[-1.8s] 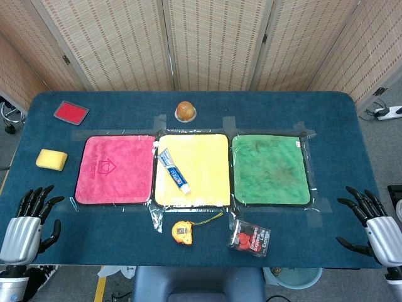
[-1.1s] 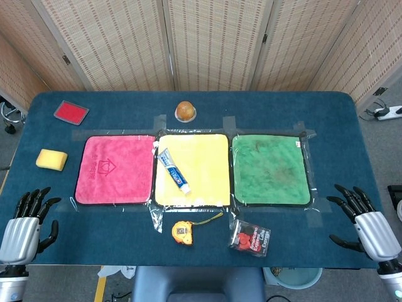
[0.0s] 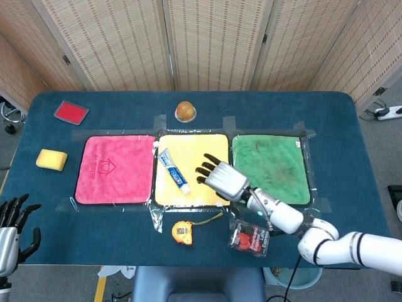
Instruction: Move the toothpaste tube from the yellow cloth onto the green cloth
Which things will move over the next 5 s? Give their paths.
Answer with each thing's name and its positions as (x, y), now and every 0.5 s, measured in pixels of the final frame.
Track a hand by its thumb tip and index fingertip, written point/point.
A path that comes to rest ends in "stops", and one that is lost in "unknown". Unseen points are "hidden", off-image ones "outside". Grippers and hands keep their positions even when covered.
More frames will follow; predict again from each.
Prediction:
blue and white toothpaste tube: (174, 171) (174, 171) (174, 171) (174, 171) (178, 170) (194, 167) (200, 166) (200, 166) (200, 166) (203, 166) (207, 166)
left robot hand: (37, 228)/(41, 206) (29, 231)/(32, 209) (24, 234)/(27, 212) (22, 237)/(24, 215) (20, 238)/(22, 216) (24, 234)/(26, 213) (29, 231)/(32, 210) (25, 234)/(28, 213) (23, 237)/(26, 215) (21, 237)/(23, 216) (24, 236)/(27, 215)
right robot hand: (216, 193)/(197, 180) (190, 190)/(174, 178) (176, 188)/(160, 178) (172, 186)/(157, 178) (177, 184)/(163, 175) (201, 182)/(190, 172) (218, 180)/(206, 168) (202, 182)/(187, 170) (197, 182)/(182, 171) (202, 182)/(188, 171) (227, 176)/(214, 163)

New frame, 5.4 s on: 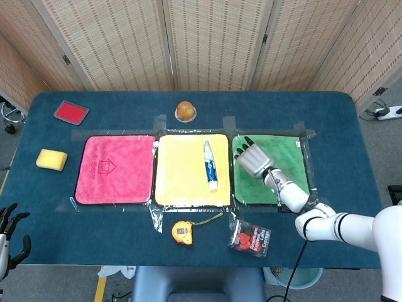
blue and white toothpaste tube: (210, 166) (215, 164) (216, 164) (225, 164) (240, 164) (247, 164) (247, 164) (249, 165) (258, 163) (263, 162) (263, 162)
left robot hand: (27, 235)/(30, 214) (24, 237)/(26, 216) (23, 238)/(26, 216) (25, 237)/(28, 215) (30, 235)/(33, 213) (30, 235)/(33, 213) (27, 237)/(30, 215) (26, 237)/(30, 215) (30, 235)/(33, 213) (37, 230)/(41, 208) (46, 223)/(50, 201)
right robot hand: (247, 171)/(235, 157) (213, 179)/(200, 166) (214, 179)/(201, 167) (226, 179)/(217, 167) (250, 180)/(240, 167) (267, 179)/(255, 166) (248, 177)/(236, 164) (249, 177)/(238, 162) (270, 177)/(260, 162) (296, 175)/(284, 160) (331, 190)/(320, 167)

